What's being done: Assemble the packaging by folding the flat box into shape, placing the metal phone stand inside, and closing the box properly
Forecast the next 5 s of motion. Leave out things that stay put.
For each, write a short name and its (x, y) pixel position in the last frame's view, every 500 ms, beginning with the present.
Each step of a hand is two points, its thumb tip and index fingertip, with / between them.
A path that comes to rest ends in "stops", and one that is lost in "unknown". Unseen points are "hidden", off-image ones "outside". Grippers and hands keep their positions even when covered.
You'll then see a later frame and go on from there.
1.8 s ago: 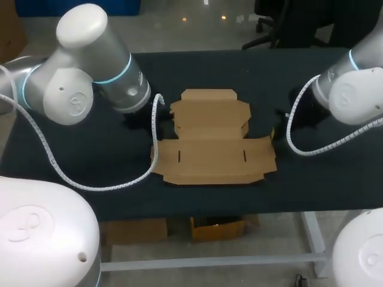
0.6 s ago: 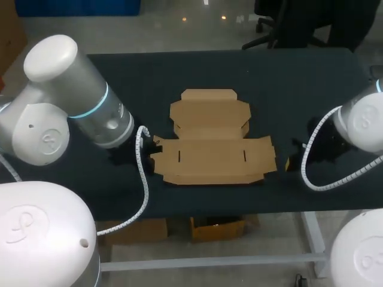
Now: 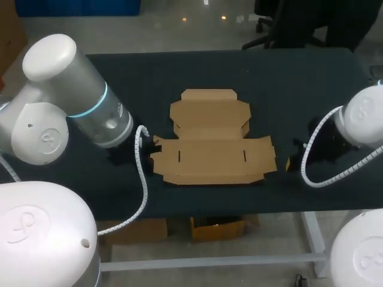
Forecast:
robot's left gripper: (149, 169) (146, 171) (146, 175) (148, 176) (149, 177) (150, 178) (152, 180) (156, 180) (156, 180) (159, 179) (160, 178)
robot's right gripper: (292, 168) (288, 168) (286, 172) (281, 172) (275, 173) (272, 174) (270, 175) (269, 176) (267, 176) stops

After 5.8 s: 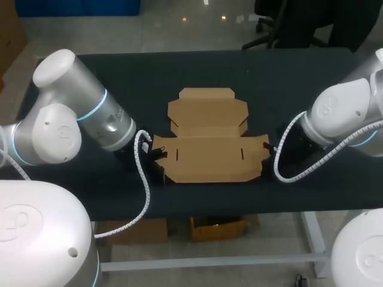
robot's left gripper: (160, 178) (162, 178) (162, 178) (163, 177) (166, 173) (170, 173) (174, 172) (177, 172) (178, 172) (182, 173) (184, 176)
robot's right gripper: (265, 173) (264, 173) (263, 174) (261, 172) (261, 172) (258, 170) (252, 169) (248, 168) (246, 171) (246, 175) (244, 176)

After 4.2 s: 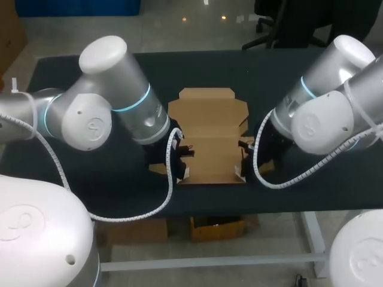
robot's left gripper: (180, 173) (183, 174) (185, 178) (185, 180) (185, 179) (180, 170) (173, 161) (166, 153) (159, 143) (150, 128) (148, 122)
robot's right gripper: (246, 173) (246, 176) (244, 177) (242, 178) (242, 175) (256, 170) (266, 166) (278, 158) (285, 146) (289, 134) (290, 130)

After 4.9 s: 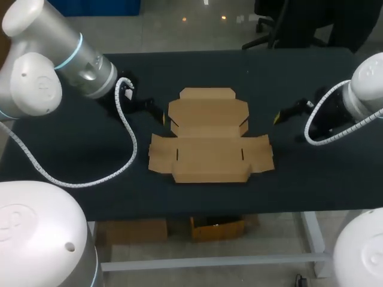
robot's left gripper: (147, 122) (148, 122) (148, 122) (148, 122) (148, 122) (146, 117) (144, 107) (141, 101) (140, 98) (138, 97) (137, 97)
robot's right gripper: (290, 131) (290, 130) (292, 129) (291, 122) (285, 112) (277, 110) (268, 109) (259, 109) (255, 109) (251, 110) (245, 110)

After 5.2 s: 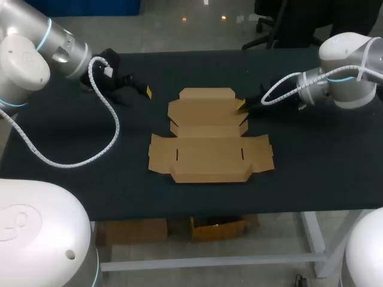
brown cardboard box blank: (211, 138) (211, 135) (214, 133) (214, 130) (215, 127) (214, 125) (212, 120) (211, 117) (210, 115) (209, 113) (208, 111)
robot's left gripper: (137, 98) (137, 98) (140, 97) (141, 97) (141, 92) (146, 90) (156, 85) (162, 83) (169, 83) (177, 82) (182, 81)
robot's right gripper: (244, 111) (244, 109) (250, 105) (251, 105) (251, 100) (251, 96) (251, 91) (250, 89) (249, 87) (248, 85) (247, 83)

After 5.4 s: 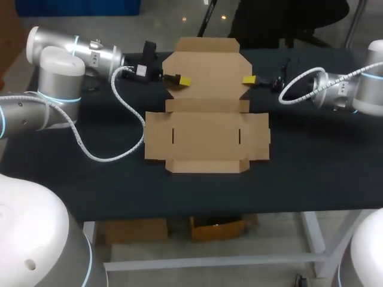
brown cardboard box blank: (207, 109) (207, 107) (206, 106) (206, 105) (207, 101) (211, 96) (214, 91) (215, 88) (215, 88) (218, 86) (220, 84)
human hand: outside outside (144, 6)/(138, 8) (129, 7)/(123, 12) (106, 20)/(99, 26) outside outside outside outside outside outside
robot's left gripper: (185, 80) (187, 79) (187, 79) (187, 79) (186, 73) (190, 70) (194, 64) (196, 60) (196, 60) (198, 60) (201, 57)
robot's right gripper: (247, 81) (246, 79) (246, 80) (248, 80) (259, 80) (269, 84) (279, 93) (284, 100) (283, 102) (279, 105) (273, 118)

